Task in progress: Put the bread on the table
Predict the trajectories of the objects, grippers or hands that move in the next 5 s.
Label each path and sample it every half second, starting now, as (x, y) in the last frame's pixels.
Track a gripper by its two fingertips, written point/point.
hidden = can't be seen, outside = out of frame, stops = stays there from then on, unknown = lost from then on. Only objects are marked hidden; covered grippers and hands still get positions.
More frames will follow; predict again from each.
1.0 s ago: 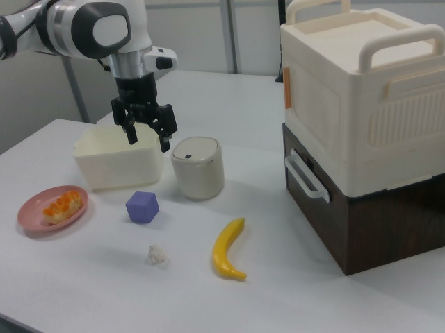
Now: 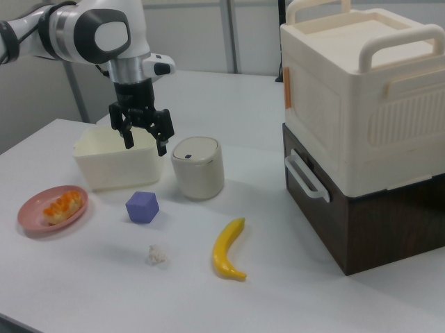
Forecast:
bread with orange top: (63, 207) (63, 207) (63, 207) (63, 207) (63, 207) (63, 207) (63, 207) (69, 203) (80, 196) (90, 189) (119, 226)
robot gripper: (130, 147)/(163, 155) (128, 155)/(160, 162) (126, 163)/(158, 169) (126, 166)/(157, 172) (128, 165)/(158, 170) (99, 173)/(127, 177) (63, 183)/(89, 187) (60, 184)/(81, 190) (72, 181)/(88, 188) (84, 178)/(94, 186) (111, 190)/(137, 188)

